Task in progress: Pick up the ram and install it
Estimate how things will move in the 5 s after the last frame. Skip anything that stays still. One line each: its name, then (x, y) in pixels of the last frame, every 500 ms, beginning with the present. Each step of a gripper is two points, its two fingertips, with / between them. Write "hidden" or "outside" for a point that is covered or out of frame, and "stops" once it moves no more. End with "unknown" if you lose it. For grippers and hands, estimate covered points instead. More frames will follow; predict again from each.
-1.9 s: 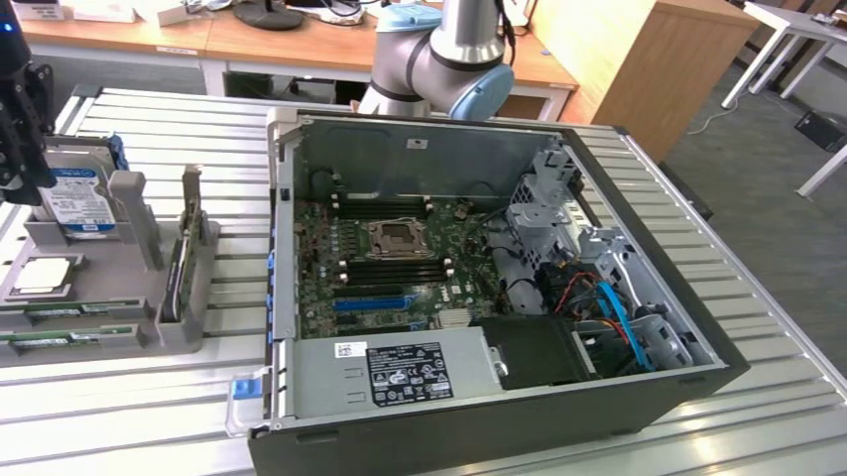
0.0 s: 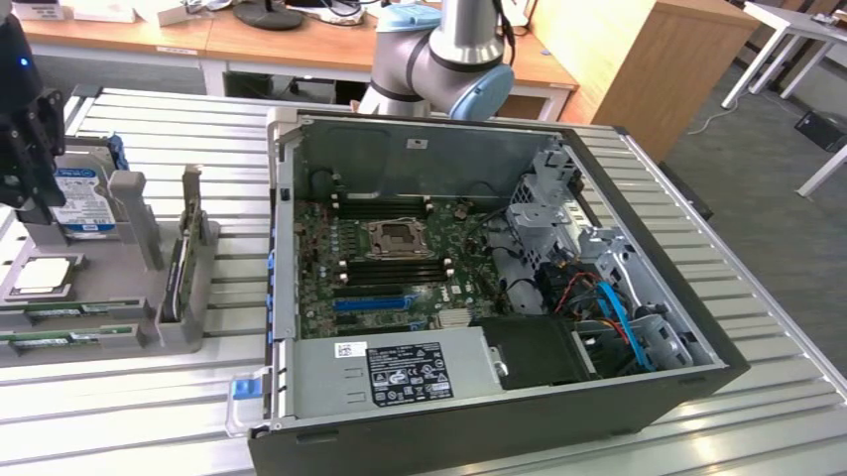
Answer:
black robot gripper: (49, 223)/(62, 204) (52, 228)/(65, 208) (54, 233)/(67, 213) (57, 237)/(69, 217) (58, 240)/(70, 220) (59, 244)/(71, 224) (60, 246)/(71, 226) (60, 248)/(71, 228) stops

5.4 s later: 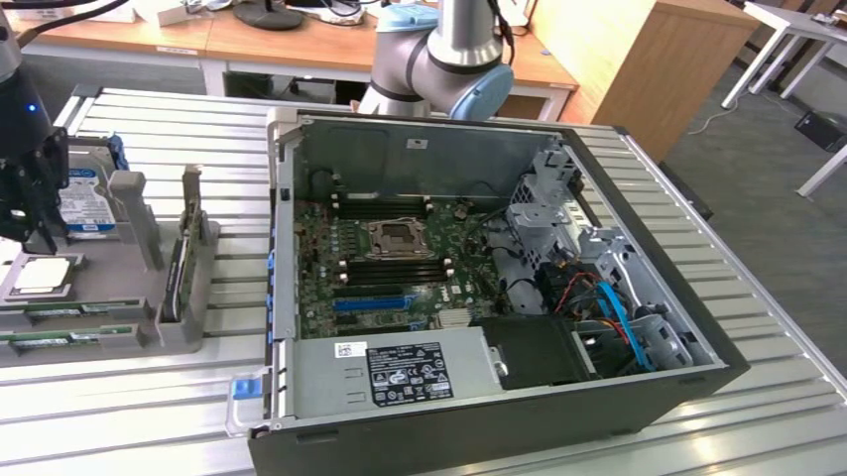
black robot gripper: (53, 254)/(66, 234) (50, 259)/(63, 239) (47, 264)/(61, 245) (44, 271)/(58, 251) (42, 279)/(55, 258) (41, 283)/(54, 262) (41, 286)/(54, 265) (41, 289)/(53, 268) (41, 292)/(53, 271) stops

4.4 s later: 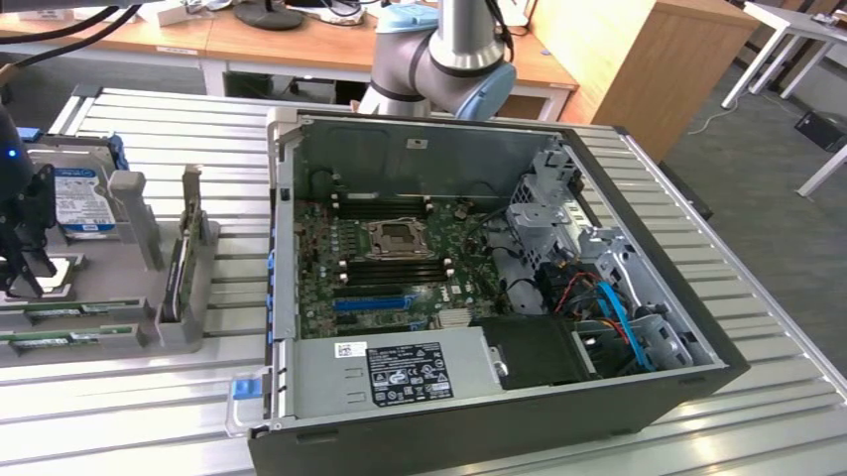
black robot gripper: (41, 295)/(53, 274) (41, 296)/(54, 275) (41, 297)/(54, 276) (42, 299)/(55, 278) (43, 301)/(57, 280) (45, 304)/(58, 283) (47, 306)/(60, 285) (49, 309)/(62, 287) (50, 311)/(63, 289) stops

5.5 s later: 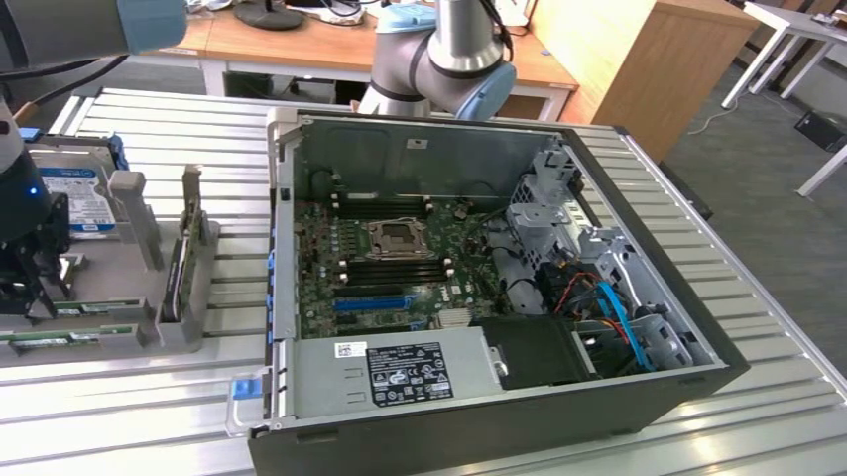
black robot gripper: (56, 317)/(68, 295) (57, 319)/(68, 297) (57, 320)/(69, 298) (58, 321)/(70, 299) (59, 322)/(71, 299) (60, 323)/(72, 301) (61, 326)/(73, 303) (63, 328)/(75, 305) (65, 331)/(75, 308) (67, 334)/(77, 311) (69, 338)/(78, 314)

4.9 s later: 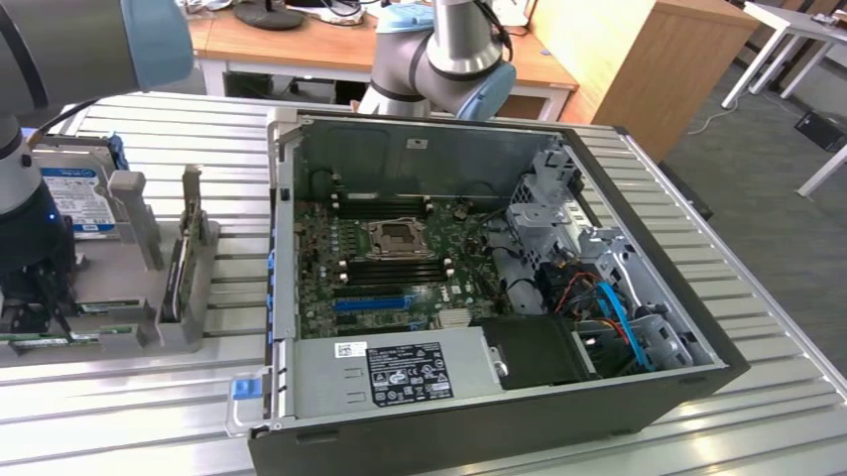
black robot gripper: (69, 337)/(78, 313) (70, 340)/(79, 315) (70, 341)/(79, 317) (70, 341)/(78, 319) (73, 342)/(81, 319) (80, 342)/(87, 320) (85, 342)/(92, 320) stops

